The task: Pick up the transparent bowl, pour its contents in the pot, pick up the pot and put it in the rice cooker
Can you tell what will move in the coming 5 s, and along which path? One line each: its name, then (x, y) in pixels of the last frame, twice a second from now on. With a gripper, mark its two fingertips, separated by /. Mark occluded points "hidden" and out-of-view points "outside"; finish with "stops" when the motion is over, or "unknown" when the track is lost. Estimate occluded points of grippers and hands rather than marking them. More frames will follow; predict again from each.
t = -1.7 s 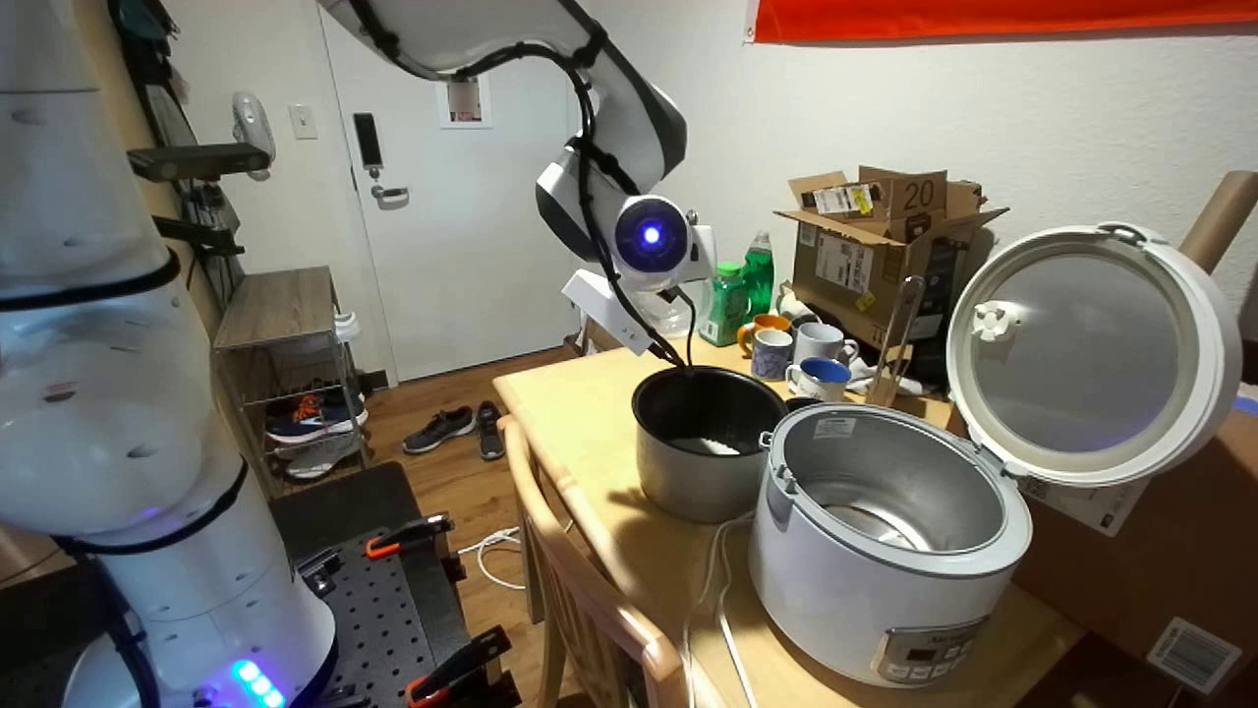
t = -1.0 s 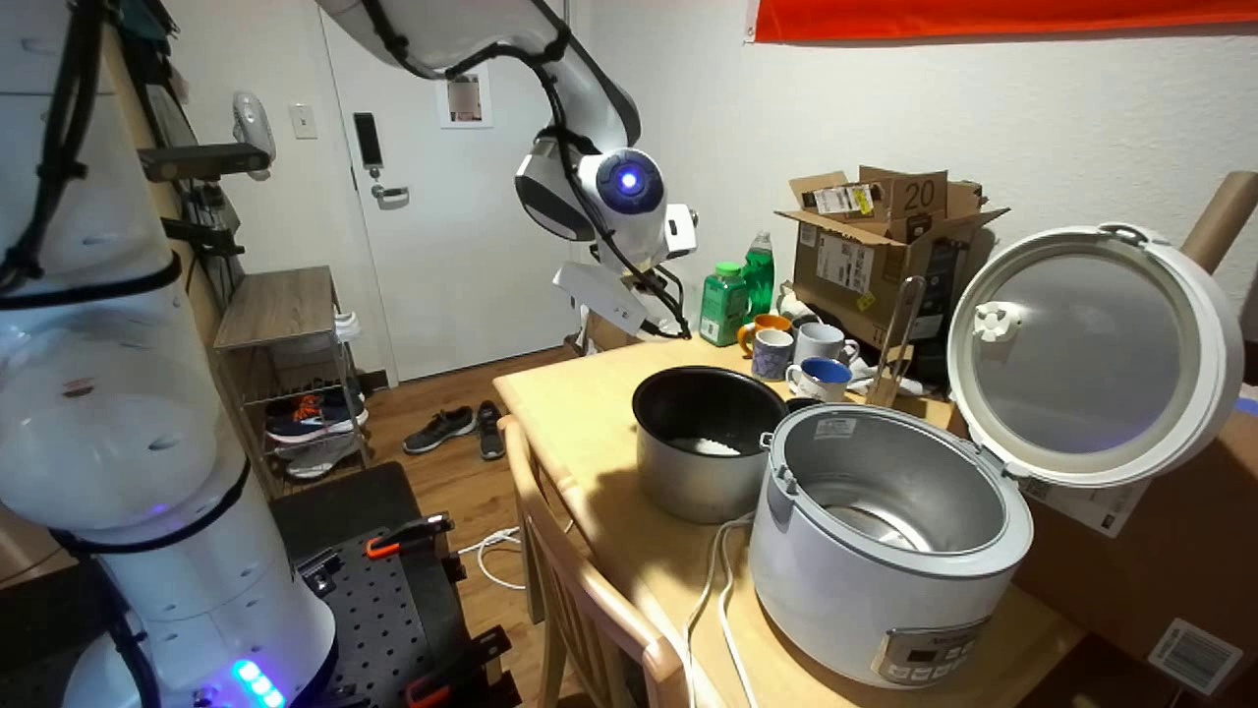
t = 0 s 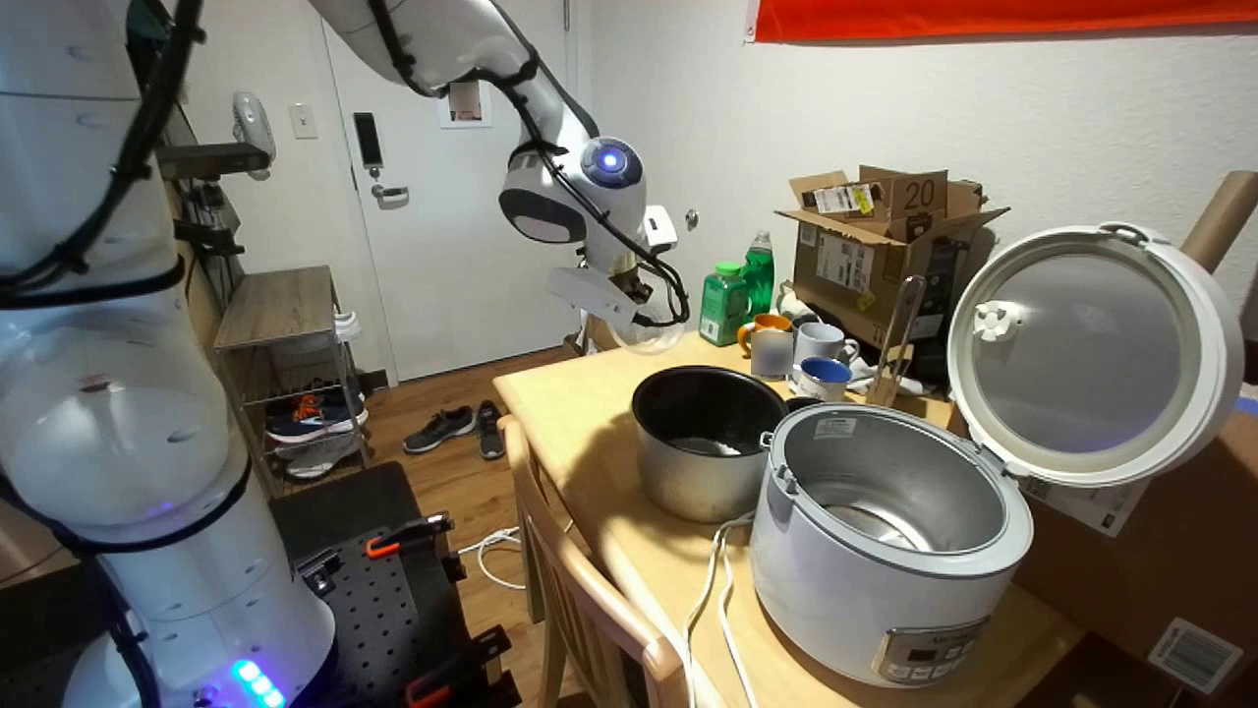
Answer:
transparent bowl: (645, 321) (643, 334) (641, 346) (643, 364) (646, 383) (649, 391) stops
gripper: (618, 307)/(614, 306) (607, 321)/(604, 320) (613, 338)/(610, 337) (612, 357)/(609, 356) (618, 374)/(615, 374) (621, 383)/(617, 383) (635, 380)/(607, 376) (648, 348)/(607, 341) (662, 319)/(620, 309) (674, 321)/(633, 307) (676, 339)/(634, 321)

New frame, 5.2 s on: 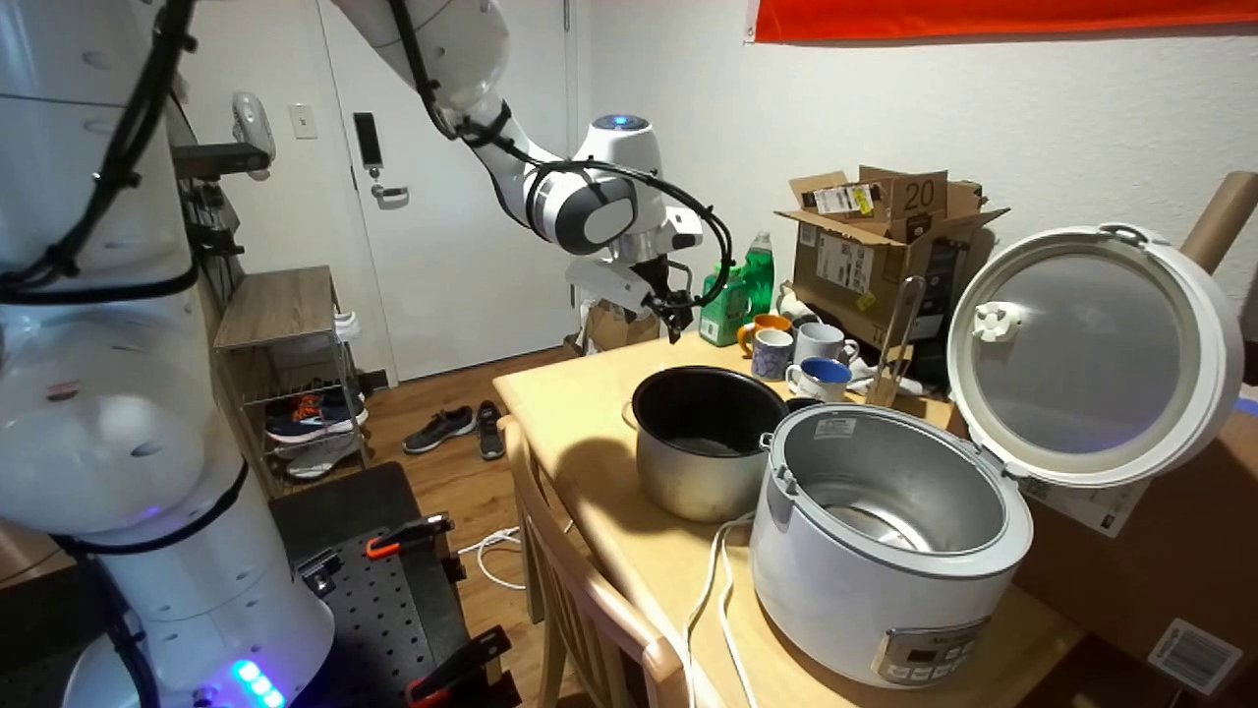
gripper: (675, 339)/(634, 321) (686, 355)/(643, 340) (668, 368)/(624, 352) (675, 387)/(629, 373) (678, 400)/(637, 386) (665, 402)/(649, 397) (659, 402)/(655, 400) (665, 404)/(649, 398) (676, 410)/(636, 394) (672, 418)/(640, 404) (661, 416)/(653, 413)

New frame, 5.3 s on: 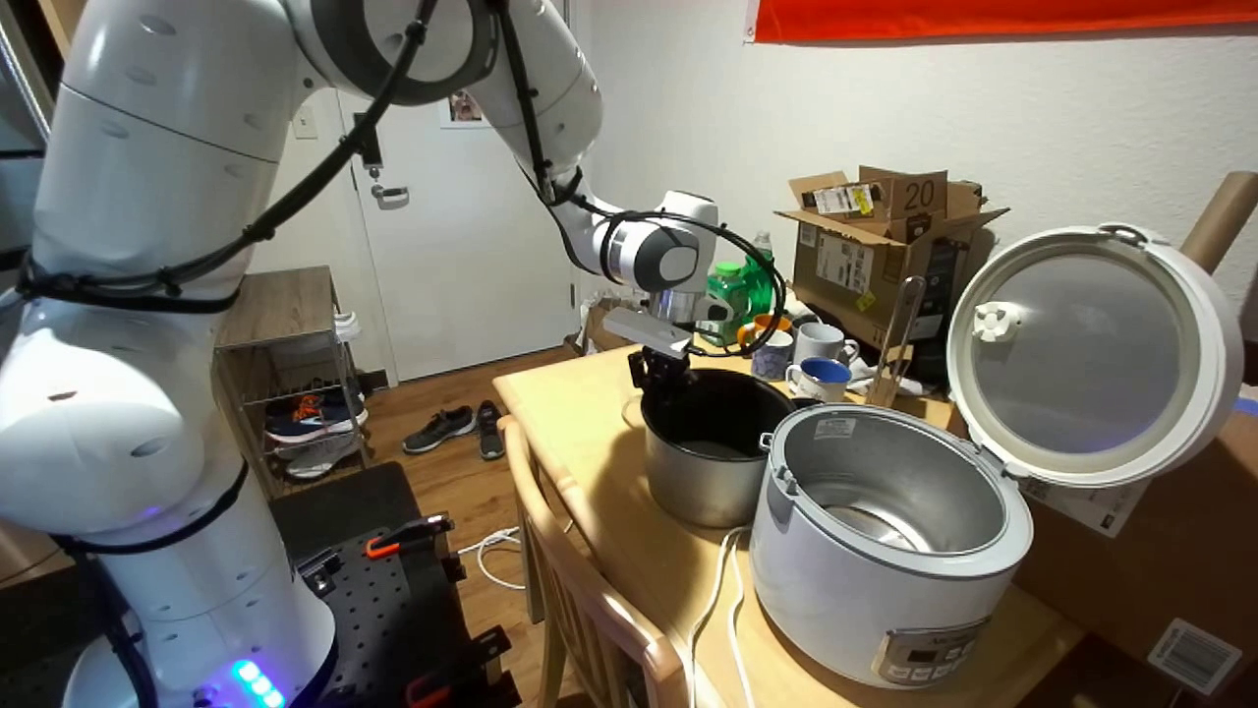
metal pot with black interior: (715, 446) (717, 445) (721, 431) (727, 418) (727, 433) (728, 435) (729, 437) (730, 436) stops
gripper: (658, 415)/(655, 413) (658, 415)/(655, 413) (662, 404)/(658, 402) (665, 393)/(661, 392) (666, 406)/(662, 404) (677, 405)/(665, 400) (700, 394)/(663, 382) (701, 389)/(665, 377) (685, 386)/(675, 383) (683, 387)/(676, 384) (692, 390)/(666, 381)

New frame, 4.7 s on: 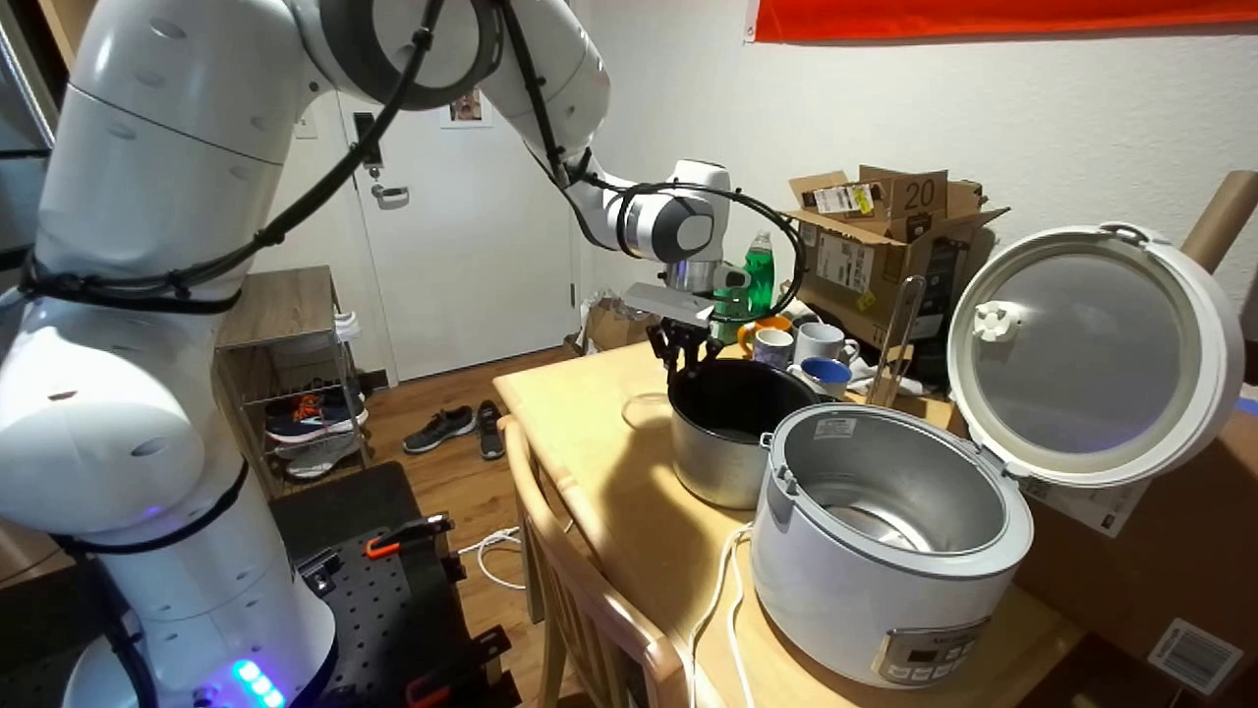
metal pot with black interior: (739, 433) (739, 433) (739, 433) (739, 433) (735, 435) (733, 435) (736, 428) (740, 411) (744, 392) (750, 370) (760, 341)
gripper: (686, 387)/(673, 383) (696, 393)/(658, 380) (695, 399)/(652, 383) (684, 403)/(659, 393) (673, 400)/(669, 399) (673, 400)/(669, 399) (674, 394)/(670, 393) (677, 383)/(673, 382) (680, 363)/(676, 362) (680, 342)/(675, 341) (686, 315)/(681, 314)

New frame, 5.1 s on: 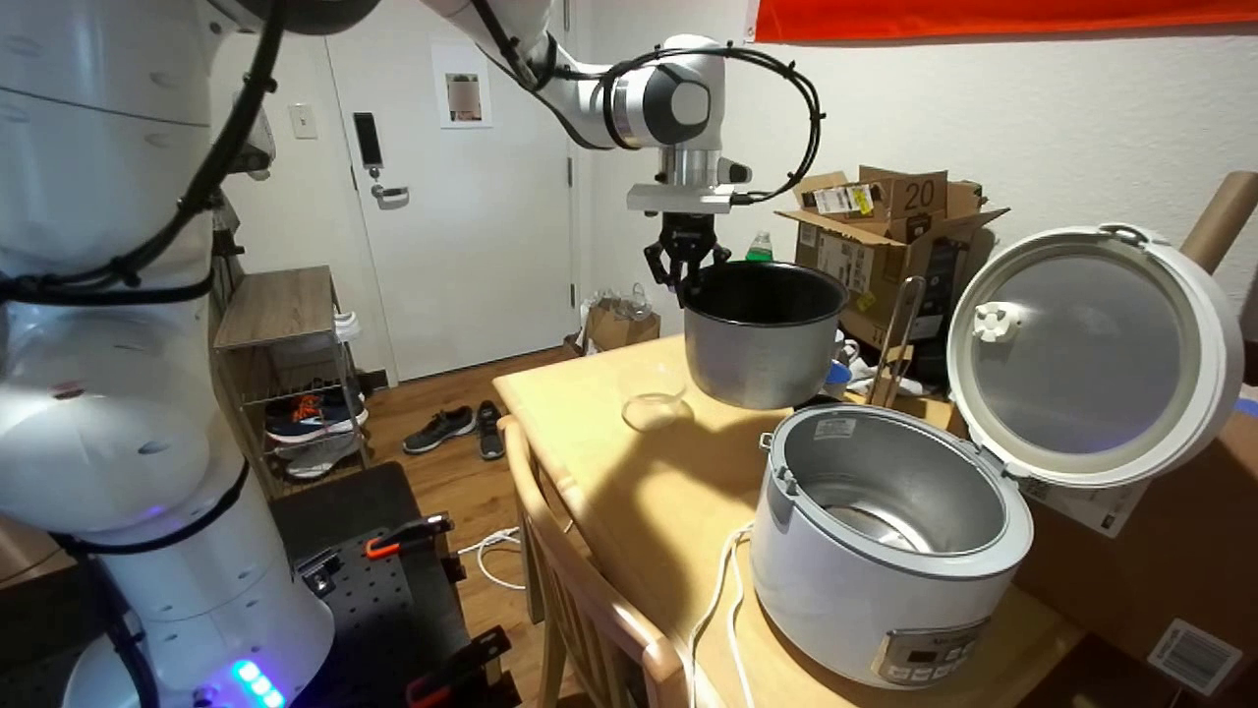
metal pot with black interior: (763, 332) (785, 305) (798, 311) (810, 320) (822, 328) (829, 335) (851, 338) (872, 353) (887, 364) (894, 376) (899, 387)
gripper: (688, 309)/(683, 308) (704, 284)/(699, 284) (733, 281)/(728, 281) (740, 283)/(734, 283) (734, 303)/(728, 302) (738, 307)/(732, 307) (756, 307)/(750, 306) (771, 315)/(765, 314) (782, 321)/(776, 320) (786, 327)/(780, 325) (790, 335)/(784, 333)

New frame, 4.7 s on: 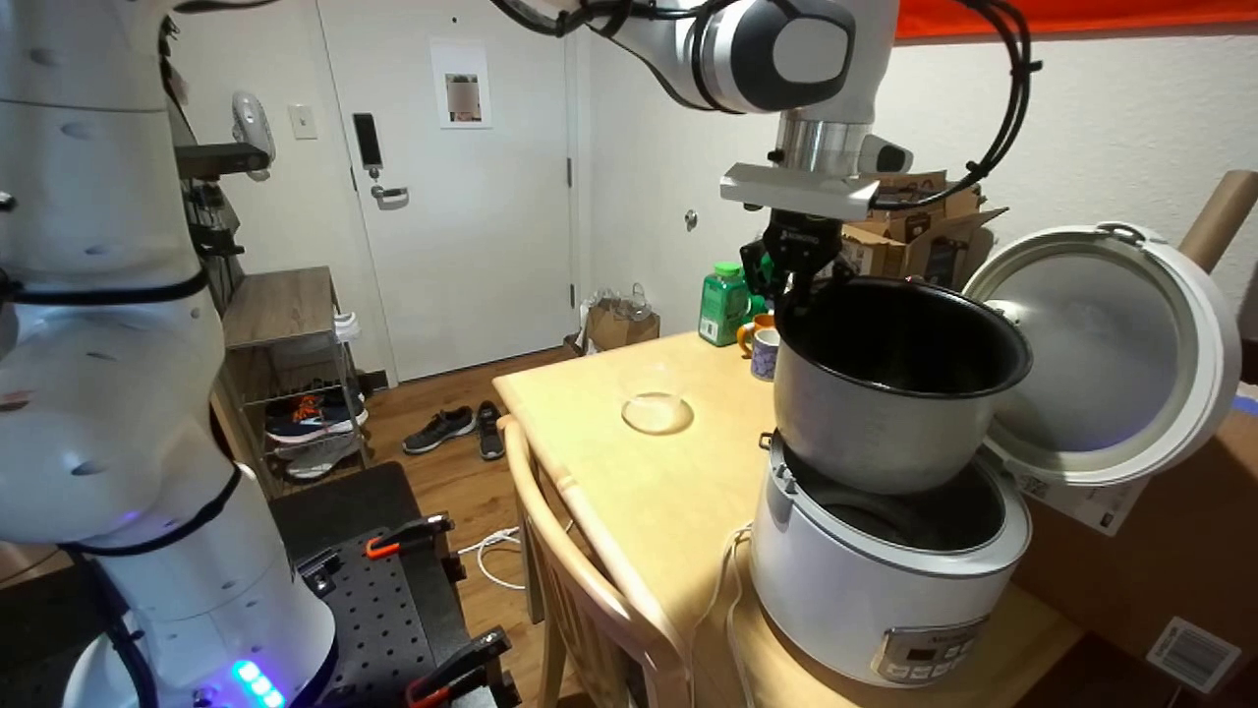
metal pot with black interior: (896, 382) (902, 393) (910, 404) (912, 412) (916, 419) (918, 426) (918, 435) (916, 441) (912, 448) (907, 460) (903, 470)
gripper: (788, 331)/(782, 330) (792, 338)/(786, 336) (800, 343)/(794, 341) (802, 349)/(796, 347) (804, 354)/(798, 352) (807, 362)/(802, 360) (813, 374)/(807, 372) (810, 384)/(804, 381) (807, 394)/(802, 391) (805, 407)/(799, 405) (803, 418)/(797, 415)

